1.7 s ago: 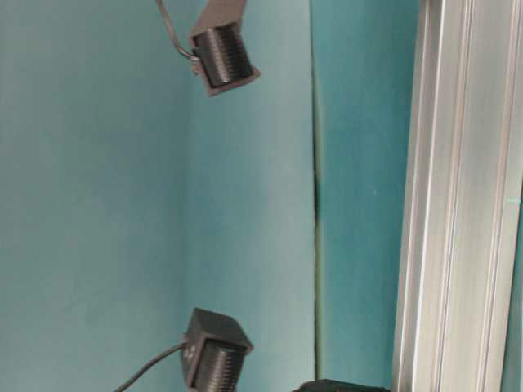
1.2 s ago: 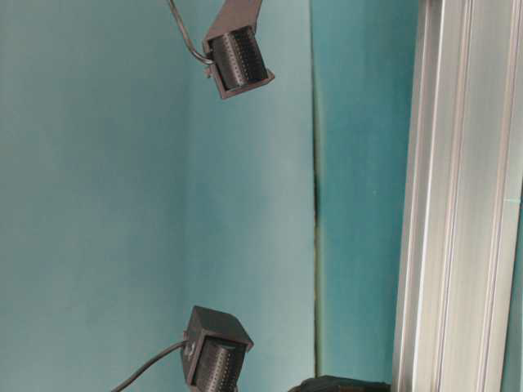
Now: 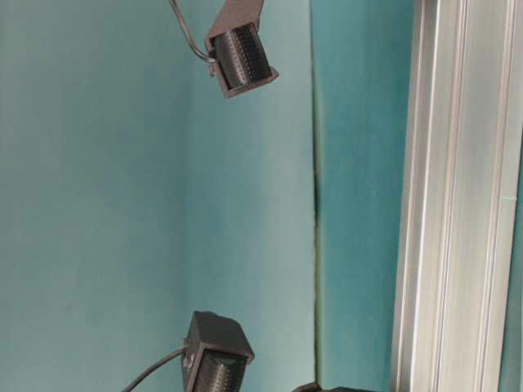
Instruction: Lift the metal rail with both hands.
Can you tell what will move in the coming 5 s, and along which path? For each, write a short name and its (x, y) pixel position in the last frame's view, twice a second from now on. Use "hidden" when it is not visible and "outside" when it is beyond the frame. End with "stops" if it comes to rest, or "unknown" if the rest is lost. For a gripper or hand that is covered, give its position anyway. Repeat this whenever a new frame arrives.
silver metal rail: (458, 197) (351, 198) (184, 198) hidden hidden hidden hidden (18, 196) (142, 197) (283, 197) (353, 197)

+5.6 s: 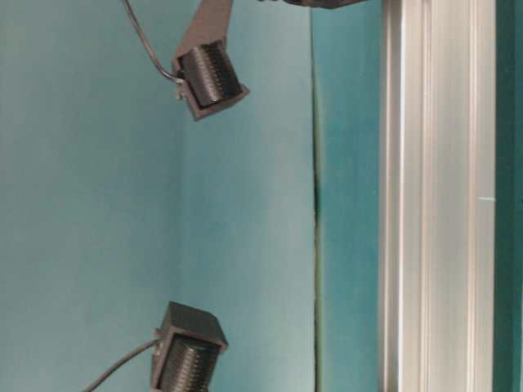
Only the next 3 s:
silver metal rail: (437, 198) (445, 198) (453, 198) (462, 198) stops

